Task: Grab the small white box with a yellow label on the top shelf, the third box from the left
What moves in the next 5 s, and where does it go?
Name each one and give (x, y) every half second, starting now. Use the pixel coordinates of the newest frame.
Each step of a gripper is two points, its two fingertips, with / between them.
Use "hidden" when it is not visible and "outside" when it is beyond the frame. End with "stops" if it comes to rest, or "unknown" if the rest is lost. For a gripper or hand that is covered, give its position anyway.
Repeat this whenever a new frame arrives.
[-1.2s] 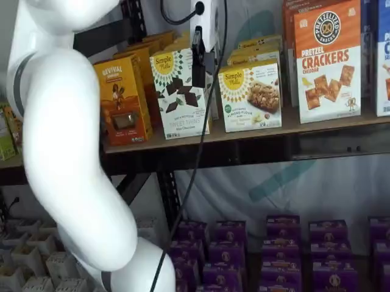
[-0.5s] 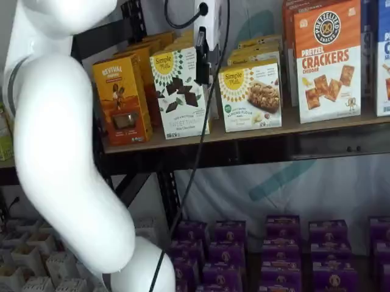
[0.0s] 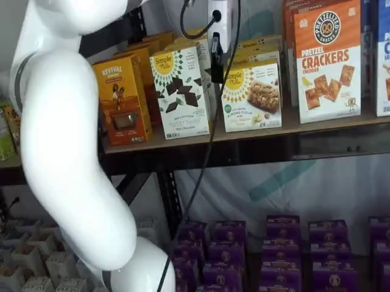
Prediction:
small white box with yellow label: (250, 97) (250, 97) (250, 97) (250, 97) (250, 97) (250, 97) (249, 97) (247, 98) (239, 105) (227, 120) (222, 127)
gripper: (217, 81)/(224, 58) (227, 87)/(233, 64) (230, 92)/(235, 72) (234, 99)/(239, 82) (234, 99)/(239, 85) (234, 97)/(237, 86) (234, 95)/(237, 87) (234, 95)/(236, 88) (226, 95)/(229, 89) (215, 104)/(219, 97) (209, 110)/(212, 104)

